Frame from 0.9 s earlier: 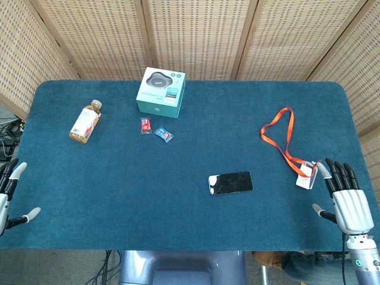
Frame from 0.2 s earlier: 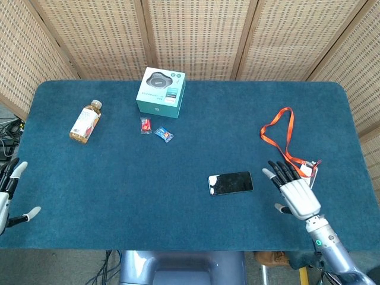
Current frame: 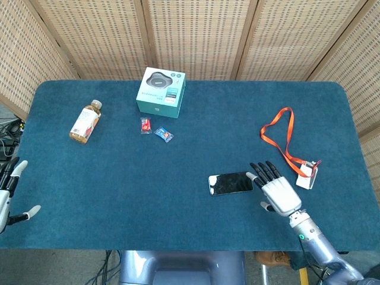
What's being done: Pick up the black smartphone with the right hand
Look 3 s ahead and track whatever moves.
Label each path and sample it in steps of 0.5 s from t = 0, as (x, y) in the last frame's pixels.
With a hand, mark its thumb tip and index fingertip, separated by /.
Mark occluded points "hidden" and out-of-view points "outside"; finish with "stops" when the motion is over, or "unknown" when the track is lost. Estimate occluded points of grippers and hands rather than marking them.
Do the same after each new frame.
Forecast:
black smartphone with teal back: (230, 183) (230, 183) (230, 183) (230, 183) (227, 173) (228, 167) (226, 166)
right robot hand: (261, 203)/(247, 173) (243, 198)/(228, 177) (234, 193)/(222, 177) (230, 189)/(219, 175) (227, 179)/(218, 169) (226, 164)/(220, 155) (224, 148)/(218, 135)

